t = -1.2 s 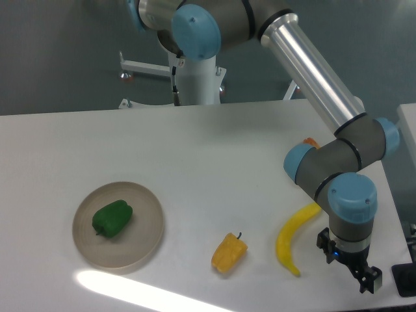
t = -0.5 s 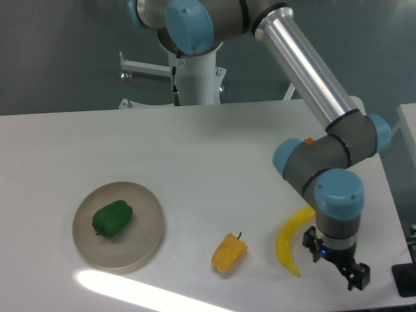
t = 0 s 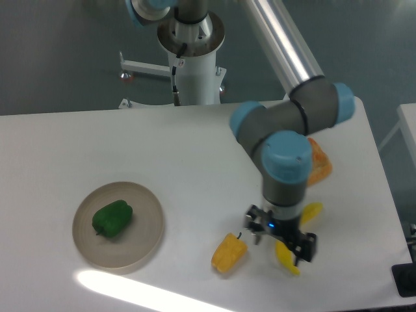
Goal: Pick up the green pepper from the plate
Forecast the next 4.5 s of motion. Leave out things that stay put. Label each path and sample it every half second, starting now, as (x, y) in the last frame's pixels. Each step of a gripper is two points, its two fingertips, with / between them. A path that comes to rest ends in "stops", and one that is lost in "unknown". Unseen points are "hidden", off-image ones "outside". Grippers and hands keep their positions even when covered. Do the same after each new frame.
green pepper: (112, 218) (112, 218) (112, 218) (112, 218) (112, 218) (112, 218) (112, 219) (110, 219) (121, 221) (188, 209)
gripper: (302, 262)/(266, 242) (217, 229)/(181, 214) (159, 214)/(124, 199) (136, 213)/(105, 195) (132, 219)/(106, 198) (128, 221)/(102, 200) (127, 223)/(100, 203) (118, 221)/(107, 213) (120, 224)/(109, 217) (209, 208)/(196, 201)

